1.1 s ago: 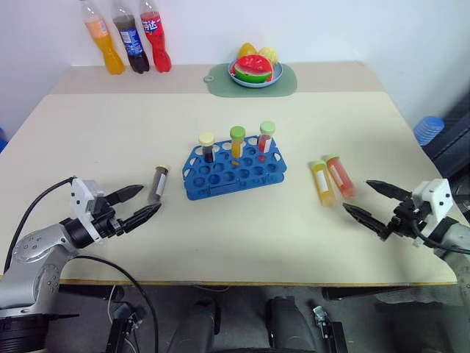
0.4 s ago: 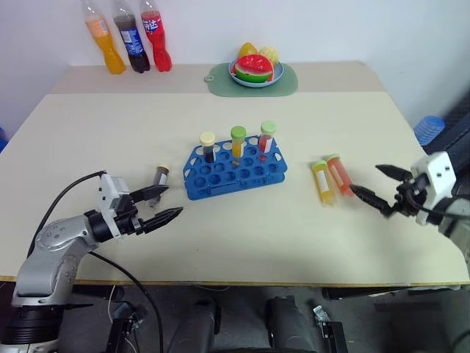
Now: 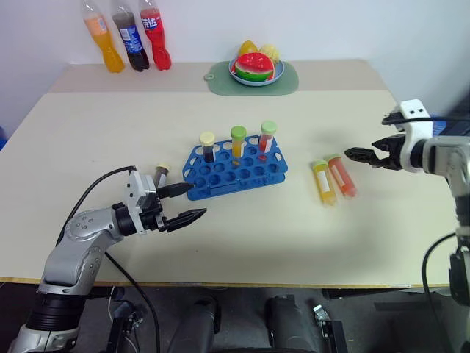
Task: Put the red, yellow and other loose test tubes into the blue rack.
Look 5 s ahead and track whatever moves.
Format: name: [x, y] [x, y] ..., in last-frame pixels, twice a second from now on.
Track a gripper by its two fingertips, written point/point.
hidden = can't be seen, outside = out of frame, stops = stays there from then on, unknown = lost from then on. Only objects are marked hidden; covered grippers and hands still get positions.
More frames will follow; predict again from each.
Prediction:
red test tube with green cap: [340, 176] [340, 176] [323, 167] [294, 152] [270, 141] [264, 145] [266, 147] [272, 157] stops
left gripper: [195, 185]/[207, 210] [196, 190]/[209, 214] [194, 191]/[208, 215] [194, 189]/[208, 211] [192, 187]/[208, 208] [187, 185]/[204, 207] [187, 184]/[204, 206] [187, 183]/[204, 205] [195, 183]/[211, 204] [201, 184]/[217, 206] [202, 191]/[218, 212]
right gripper: [344, 152]/[372, 144] [330, 167]/[336, 162] [310, 162]/[319, 157] [282, 146]/[296, 139] [257, 134]/[276, 127] [252, 137]/[269, 131] [254, 138]/[273, 133] [251, 148]/[281, 142] [281, 155]/[305, 139] [314, 165]/[334, 148] [316, 175]/[325, 168]

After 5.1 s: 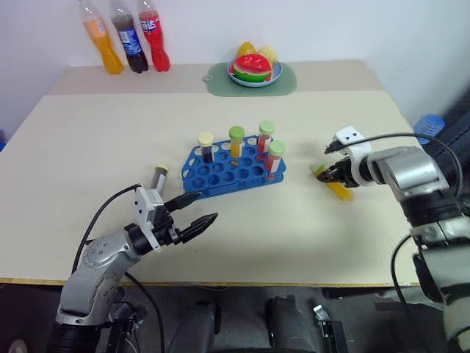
yellow test tube with green cap: [333, 182] [284, 176] [242, 153] [237, 157] [238, 167] [239, 165] [241, 165] [242, 165] [249, 165] stops
dark test tube with cream cap: [157, 185] [154, 187] [154, 186] [154, 186] [153, 186] [153, 187] [159, 183] [166, 178] [197, 157] [220, 161] [221, 168]
left gripper: [203, 193]/[218, 213] [194, 191]/[211, 211] [177, 193]/[194, 211] [161, 184]/[181, 196] [145, 171]/[170, 177] [158, 169]/[168, 173] [165, 169]/[172, 173] [168, 170]/[177, 173] [191, 150]/[207, 157] [213, 156]/[228, 163] [212, 167]/[229, 178]
right gripper: [316, 177]/[323, 172] [269, 174]/[285, 162] [230, 145]/[247, 138] [223, 152]/[243, 139] [221, 170]/[244, 148] [262, 212]/[272, 181] [273, 219]/[280, 188] [276, 220]/[284, 189] [282, 217]/[291, 189] [291, 217]/[300, 190] [292, 213]/[303, 187]

